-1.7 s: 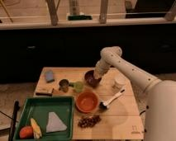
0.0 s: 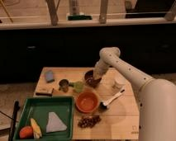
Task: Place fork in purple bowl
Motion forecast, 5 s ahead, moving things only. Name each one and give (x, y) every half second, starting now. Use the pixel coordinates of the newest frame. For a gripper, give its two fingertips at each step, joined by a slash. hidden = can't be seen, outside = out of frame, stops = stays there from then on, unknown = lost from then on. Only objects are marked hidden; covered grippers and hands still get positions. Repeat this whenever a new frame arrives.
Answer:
robot's right gripper: (95, 79)/(94, 78) (96, 82)/(93, 75) (98, 84)/(91, 70) (99, 83)/(92, 69) stops

